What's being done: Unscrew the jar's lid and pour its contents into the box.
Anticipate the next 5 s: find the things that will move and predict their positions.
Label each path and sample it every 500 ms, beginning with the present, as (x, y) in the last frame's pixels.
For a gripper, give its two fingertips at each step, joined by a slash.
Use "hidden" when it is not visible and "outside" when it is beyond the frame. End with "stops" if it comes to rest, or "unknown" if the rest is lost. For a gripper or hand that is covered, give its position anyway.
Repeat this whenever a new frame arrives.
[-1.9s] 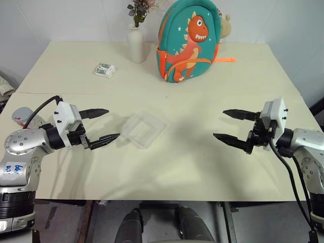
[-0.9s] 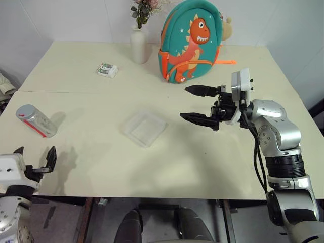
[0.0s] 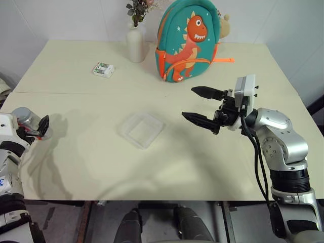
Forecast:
silver jar with red stripe: (32, 124) (32, 123) (110, 114) (135, 121) (146, 124) stops
gray lid with red mark: (21, 115) (24, 114) (102, 100) (131, 106) (144, 108) stops
left gripper: (48, 115)/(17, 114) (44, 118)/(21, 117) (124, 115)/(111, 102) (147, 123)/(139, 109) (157, 126)/(151, 112) (158, 126)/(153, 112) stops
right gripper: (181, 113)/(191, 89) (184, 110)/(195, 87) (179, 111)/(189, 89) (152, 114)/(165, 93) (139, 113)/(152, 95) (138, 115)/(149, 99) (138, 118)/(147, 101) stops

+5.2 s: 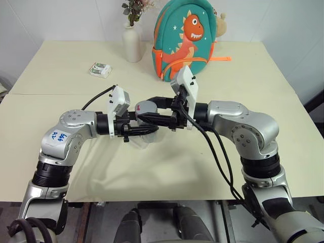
silver jar with red stripe: (147, 125) (151, 132) (153, 140) (148, 139) (150, 129) (150, 129) (148, 130) stops
gray lid with red mark: (146, 110) (150, 118) (151, 126) (146, 125) (148, 116) (149, 115) (147, 117) stops
left gripper: (159, 128)/(153, 113) (162, 138)/(157, 122) (163, 148)/(160, 131) (158, 147)/(155, 130) (160, 135)/(156, 119) (160, 134)/(156, 118) (159, 136)/(155, 120) stops
right gripper: (137, 116)/(146, 101) (144, 126)/(146, 110) (153, 134)/(148, 115) (160, 127)/(158, 103) (143, 125)/(147, 100) (141, 122)/(145, 99) (176, 116)/(180, 98) (149, 119)/(154, 96) (136, 122)/(142, 100) (143, 120)/(149, 98) (165, 112)/(171, 92)

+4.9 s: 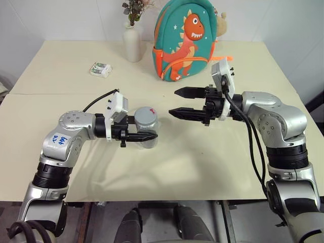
silver jar with red stripe: (147, 130) (148, 127) stops
gray lid with red mark: (146, 116) (147, 113) (147, 109) (147, 108) (147, 108) (147, 108) stops
left gripper: (158, 136)/(154, 120) (159, 132)/(155, 116) (160, 129)/(155, 113) (160, 128)/(155, 113) (159, 128)/(155, 112) (159, 128)/(155, 113) stops
right gripper: (169, 111)/(174, 92) (148, 114)/(156, 94) (131, 117)/(141, 95) (135, 116)/(144, 94) (145, 115)/(153, 94) (140, 116)/(149, 95) (136, 117)/(144, 95) (132, 117)/(142, 96) (144, 117)/(152, 97) (152, 117)/(158, 97) (147, 115)/(153, 95)

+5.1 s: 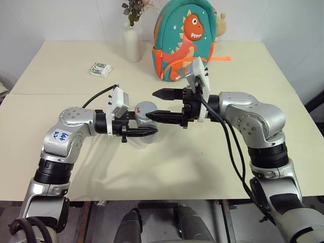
silver jar with red stripe: (147, 125) (148, 125) (148, 125) (147, 125) (146, 125) (141, 115) (126, 109) (109, 105) (102, 93) (105, 73) (132, 88)
gray lid with red mark: (146, 111) (146, 111) (146, 110) (152, 104) (165, 87) (207, 125) (206, 128) (204, 132) stops
left gripper: (158, 130)/(154, 114) (159, 131)/(154, 115) (159, 131)/(154, 115) (158, 131)/(154, 115) (157, 132)/(153, 116) (153, 124)/(147, 108) (139, 116)/(131, 101) (122, 110)/(112, 98) (113, 93)/(104, 89) (112, 62)/(107, 76) (143, 85)/(133, 87)
right gripper: (145, 114)/(152, 94) (141, 117)/(147, 97) (139, 118)/(145, 98) (143, 110)/(149, 95) (155, 94)/(162, 79) (199, 126)/(206, 119) (194, 127)/(200, 113) (185, 130)/(190, 105) (180, 131)/(185, 104) (179, 130)/(186, 106) (176, 121)/(184, 99)

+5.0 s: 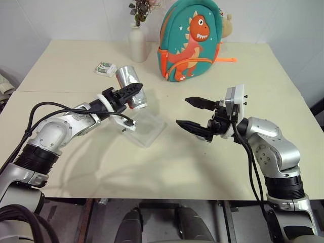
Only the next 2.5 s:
silver jar with red stripe: (132, 88) (123, 81) (99, 94) (78, 104) (75, 105) (75, 105)
left gripper: (143, 85)/(133, 87) (135, 76)/(125, 79) (108, 89)/(95, 91) (88, 102)/(70, 100) (89, 107)/(69, 104) (80, 121)/(54, 114)
right gripper: (176, 121)/(184, 99) (174, 117)/(183, 95) (173, 123)/(180, 101) (171, 130)/(177, 106) (170, 133)/(176, 108) (173, 136)/(178, 111)

